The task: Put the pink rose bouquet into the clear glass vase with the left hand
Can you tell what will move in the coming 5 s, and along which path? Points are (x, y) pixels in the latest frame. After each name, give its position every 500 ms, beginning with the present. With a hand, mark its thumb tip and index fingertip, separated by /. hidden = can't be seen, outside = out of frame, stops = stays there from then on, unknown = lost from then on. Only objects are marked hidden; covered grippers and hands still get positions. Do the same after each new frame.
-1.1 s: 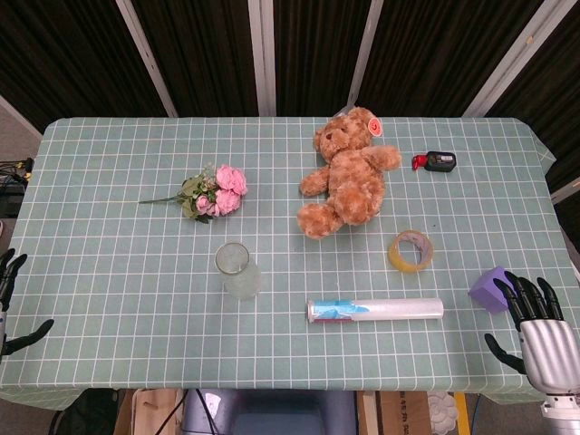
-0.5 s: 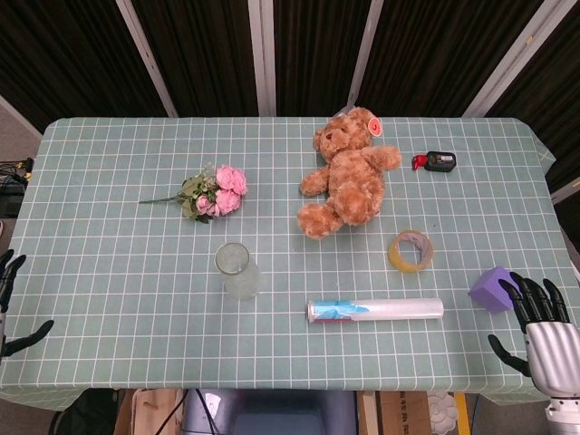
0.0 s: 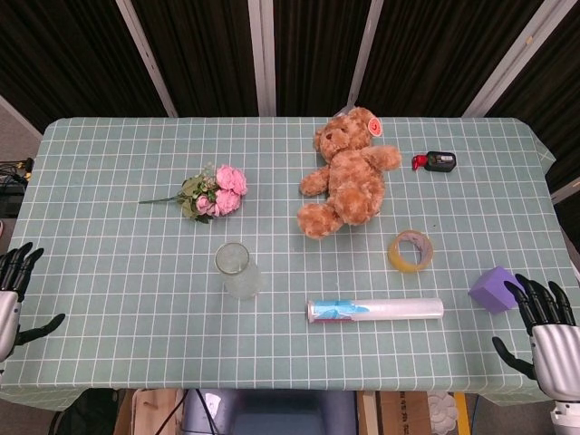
pink rose bouquet: (210, 193) (210, 193) (210, 193) (210, 193) (210, 193) (210, 195) (210, 201) (192, 183) (179, 172) (182, 183) (192, 206)
left robot hand: (64, 315)/(43, 249) (104, 264)/(101, 198) (153, 238)/(158, 178) (175, 229)/(177, 173) (193, 224)/(196, 172) (208, 222)/(211, 174) (212, 223)/(215, 179) (188, 207)/(189, 159) (165, 203)/(160, 144) (159, 224)/(150, 154) (171, 250)/(158, 190)
right robot hand: (494, 338)/(505, 282) (496, 337)/(507, 281) (498, 334)/(510, 277) (502, 332)/(516, 276) (507, 329)/(521, 274) (509, 329)/(525, 274) (511, 331)/(527, 275) (511, 333)/(527, 278) (506, 334)/(521, 278) stops

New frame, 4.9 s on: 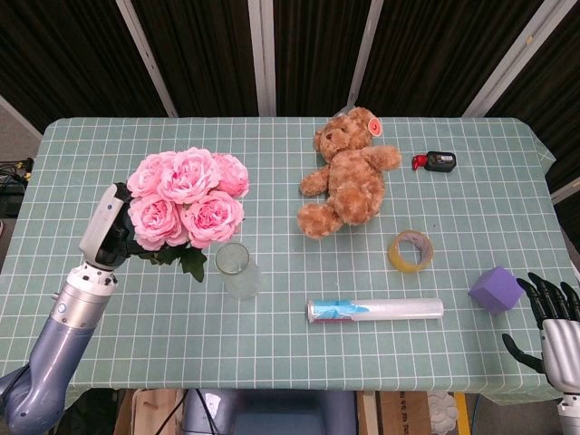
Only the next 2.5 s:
pink rose bouquet: (187, 205) (215, 212) (226, 216) (234, 232) (246, 247) (246, 247)
left robot hand: (166, 248)/(152, 188) (192, 256)/(179, 194) (205, 255)/(195, 196) (214, 264)/(208, 207) (217, 275)/(227, 207) (156, 260)/(152, 190)

